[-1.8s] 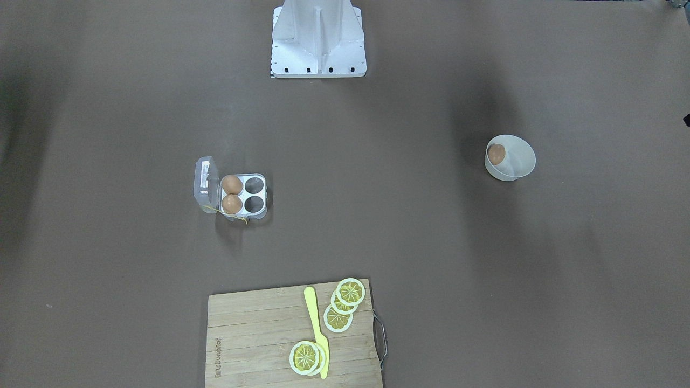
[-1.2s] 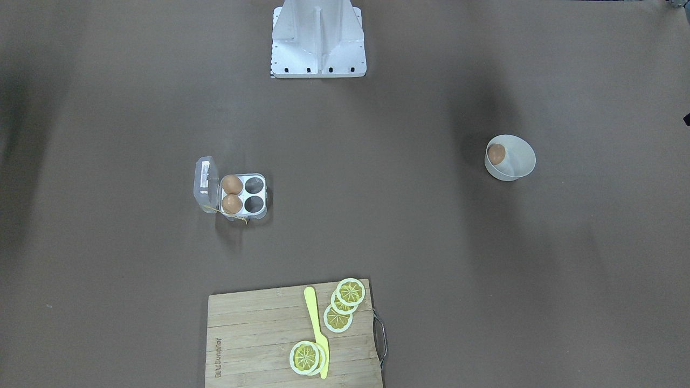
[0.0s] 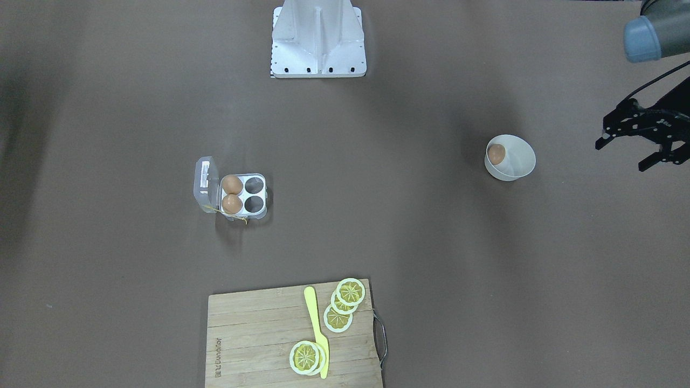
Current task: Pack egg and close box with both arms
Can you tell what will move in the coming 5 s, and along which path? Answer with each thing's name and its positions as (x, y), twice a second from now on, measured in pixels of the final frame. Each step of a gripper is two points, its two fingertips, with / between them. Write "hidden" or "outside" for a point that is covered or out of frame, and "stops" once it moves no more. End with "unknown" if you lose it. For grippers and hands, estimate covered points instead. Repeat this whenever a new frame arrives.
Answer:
brown egg: (496, 154) (496, 154) (496, 154) (496, 154) (496, 154) (496, 154) (510, 162) (509, 162) (507, 161) (504, 158) (501, 154)
robot's left gripper: (638, 168)/(597, 148) (574, 170)/(539, 149) (542, 169)/(513, 152) (536, 171)/(508, 154) (531, 169)/(504, 152) (523, 164)/(497, 147) (523, 168)/(498, 151) (521, 170)/(497, 153) (514, 168)/(499, 158) (507, 165)/(493, 154) (504, 162)/(490, 149)

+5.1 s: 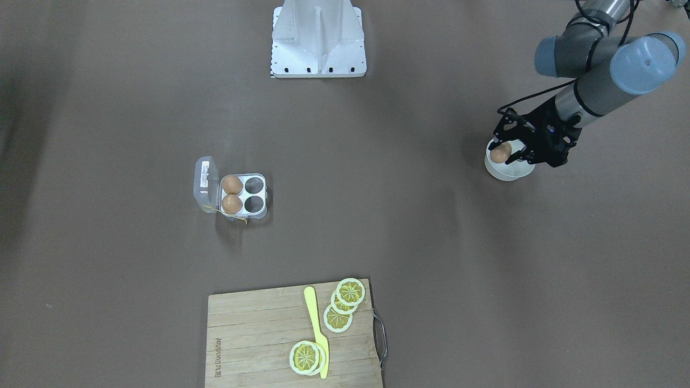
brown egg: (500, 153) (424, 161) (348, 170) (299, 176) (274, 182) (250, 187) stops
robot's left gripper: (498, 164)/(483, 152) (427, 174)/(409, 162) (342, 174)/(324, 161) (283, 184)/(265, 172) (261, 188)/(244, 176) (262, 193)/(246, 181) (261, 194)/(245, 183) (270, 196)/(236, 175) (308, 189)/(271, 170) (422, 208)/(381, 191) (563, 218)/(519, 205)
robot's right gripper: outside outside outside outside outside outside outside outside outside outside (31, 202)/outside

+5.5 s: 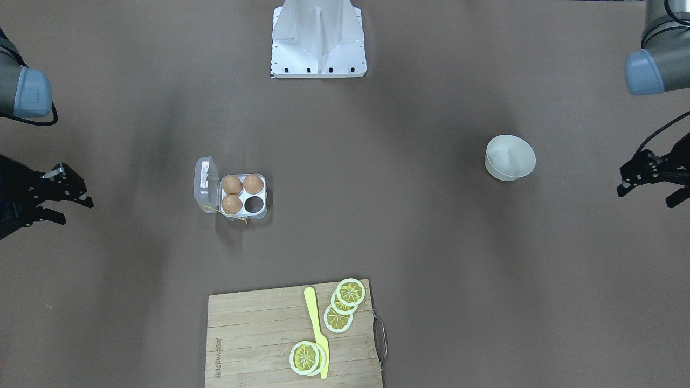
robot's left gripper: (663, 206)/(617, 195) outside/(675, 164) outside outside outside outside outside stops
robot's right gripper: (91, 205)/(64, 220) (117, 200)/(97, 212) (148, 193)/(137, 202) (187, 188)/(177, 196) (203, 192)/(196, 197) (207, 200)/(207, 200) (226, 204)/(225, 204) (188, 228)/(183, 231) (102, 256)/(75, 266) outside outside

